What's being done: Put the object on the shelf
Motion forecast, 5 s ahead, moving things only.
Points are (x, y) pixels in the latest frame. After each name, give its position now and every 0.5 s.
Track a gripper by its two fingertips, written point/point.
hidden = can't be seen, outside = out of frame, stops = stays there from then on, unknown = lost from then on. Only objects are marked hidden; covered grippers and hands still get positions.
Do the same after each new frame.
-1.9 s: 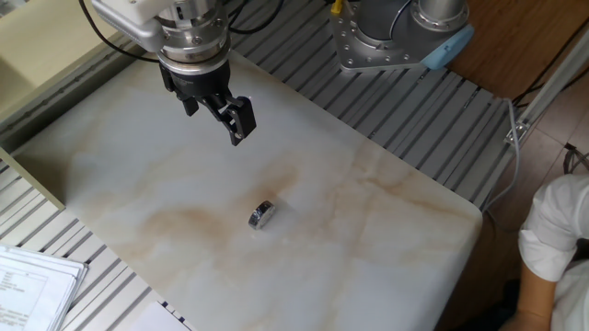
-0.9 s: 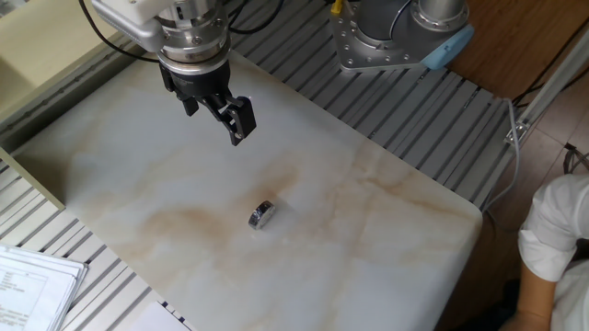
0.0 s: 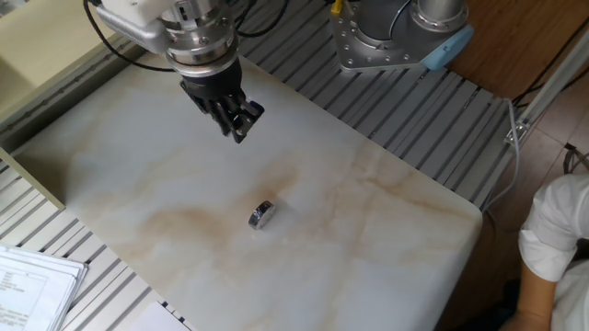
roll of black tape: (262, 215) (262, 215) (262, 215) (262, 215) (262, 215) (262, 215) (262, 215) (262, 215) (256, 214) (250, 204) (246, 188)
gripper: (238, 135)/(230, 131) (257, 152)/(236, 140) (267, 162)/(236, 143) (270, 183)/(240, 163) (277, 184)/(246, 166) (272, 217)/(241, 198) (270, 222)/(239, 203) (270, 222)/(243, 205) (261, 219)/(261, 218) (253, 205)/(252, 204) (251, 198)/(250, 198)

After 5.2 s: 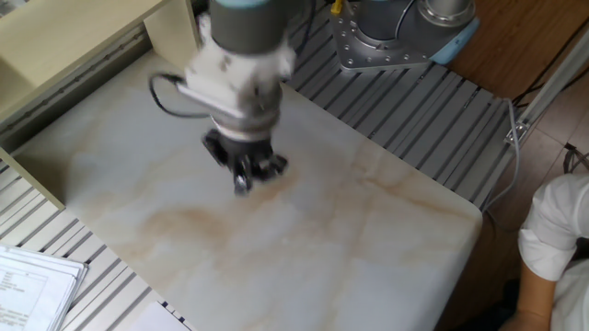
roll of black tape: (244, 182) (231, 143) (207, 103) (180, 69) (157, 42) (149, 34) (124, 14) (111, 7) (87, 0) hidden hidden
gripper: (248, 188)/(247, 188) (234, 142)/(234, 142) (211, 107)/(210, 107) (188, 70)/(187, 70) (158, 36)/(157, 36) (150, 28)/(149, 28) (127, 10)/(126, 10) (112, 2)/(111, 1) outside outside outside

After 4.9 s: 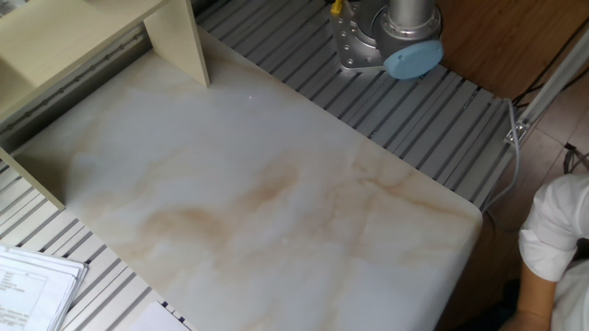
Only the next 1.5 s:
roll of black tape: hidden (80, 2) (94, 5) (94, 5)
gripper: outside outside outside (147, 9)/outside

